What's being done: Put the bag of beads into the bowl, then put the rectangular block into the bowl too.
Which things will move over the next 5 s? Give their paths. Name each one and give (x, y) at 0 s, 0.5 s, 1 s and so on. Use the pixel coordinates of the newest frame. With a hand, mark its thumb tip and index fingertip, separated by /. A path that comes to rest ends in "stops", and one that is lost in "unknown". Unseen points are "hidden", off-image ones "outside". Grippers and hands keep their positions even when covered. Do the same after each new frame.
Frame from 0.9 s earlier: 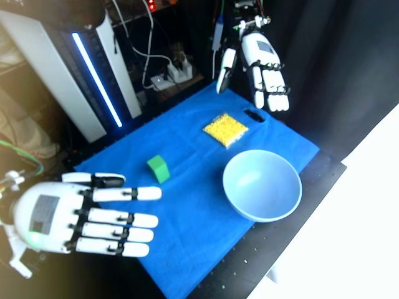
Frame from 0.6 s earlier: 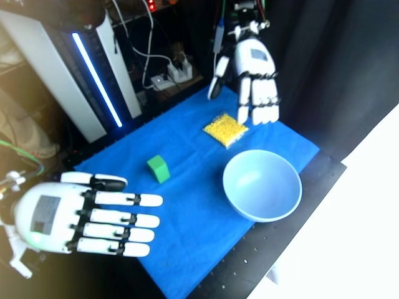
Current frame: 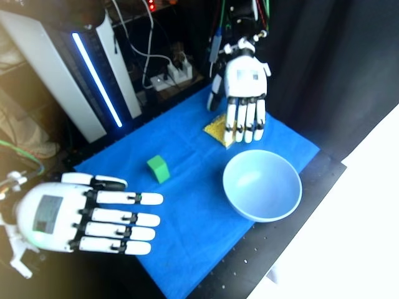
bag of yellow beads: (226, 130) (225, 128) (235, 111) (252, 148) (259, 178) (259, 193) stops
green rectangular block: (158, 169) (158, 169) (158, 169) (158, 169) (158, 169) (158, 169) (158, 169) hidden hidden (177, 157) hidden
left robot hand: (126, 184)/(162, 199) (126, 189)/(162, 202) (127, 186)/(162, 203) (129, 187)/(165, 204) (131, 177)/(168, 190) (135, 158)/(174, 167) (141, 143)/(182, 150) (149, 150)/(183, 162) (151, 157)/(177, 159) (172, 150)/(197, 142) (225, 152)/(255, 151)
right robot hand: (209, 110)/(228, 143) (216, 115)/(229, 139) (229, 105)/(241, 115) (248, 140)/(271, 152) (243, 133)/(285, 145) (222, 104)/(273, 112) (205, 88)/(248, 89) (205, 90)/(250, 92) (204, 92)/(247, 99) stops

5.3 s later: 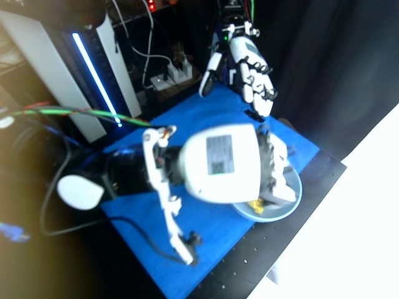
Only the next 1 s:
bag of yellow beads: (259, 193) (259, 188) (260, 184)
left robot hand: (257, 153)/(289, 156) (204, 150)/(233, 155) (152, 147)/(176, 155)
right robot hand: (202, 96)/(248, 102) (200, 85)/(253, 89) (199, 73)/(258, 75)

